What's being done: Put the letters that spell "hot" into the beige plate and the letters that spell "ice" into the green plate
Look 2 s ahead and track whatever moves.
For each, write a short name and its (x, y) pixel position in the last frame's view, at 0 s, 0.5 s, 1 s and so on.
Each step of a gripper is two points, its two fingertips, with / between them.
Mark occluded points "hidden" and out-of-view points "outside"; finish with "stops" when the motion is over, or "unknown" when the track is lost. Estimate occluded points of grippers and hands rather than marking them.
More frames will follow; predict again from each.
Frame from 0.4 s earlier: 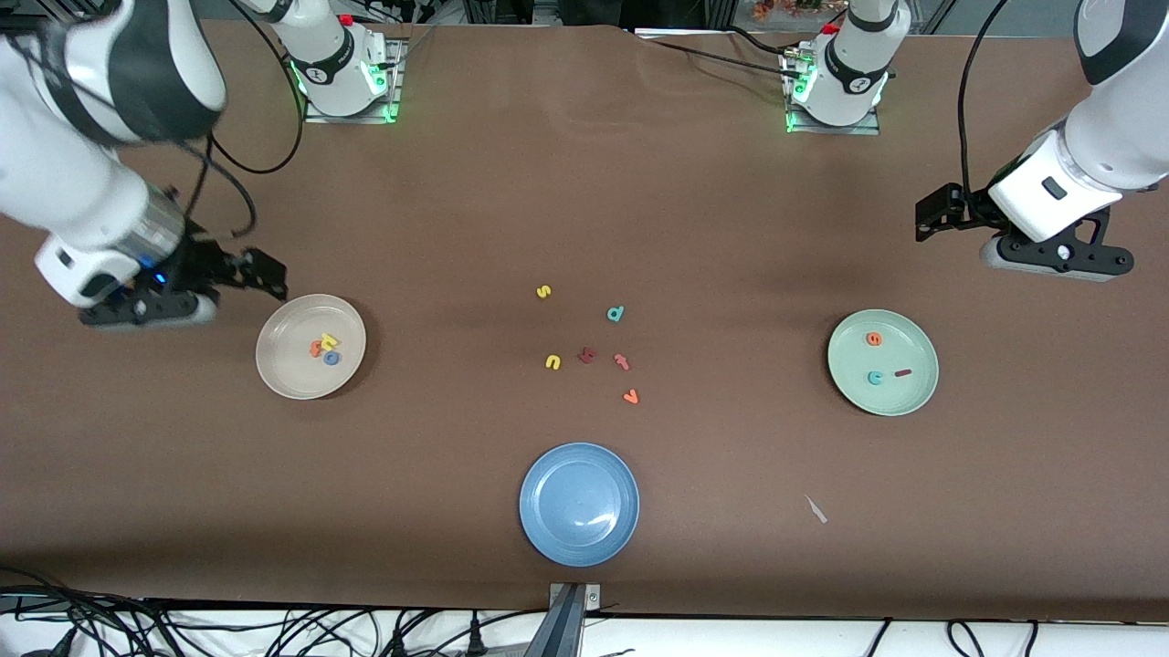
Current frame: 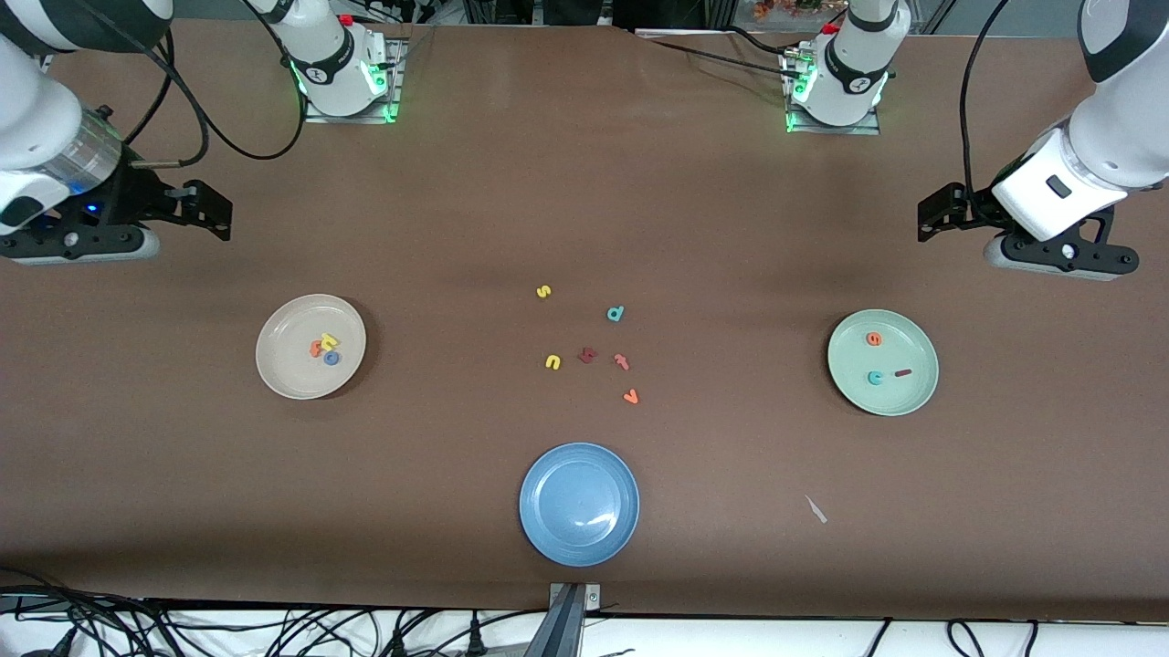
robot's right gripper: (149, 238)/(223, 235) (91, 225)/(162, 228) (95, 224)/(166, 226) stops

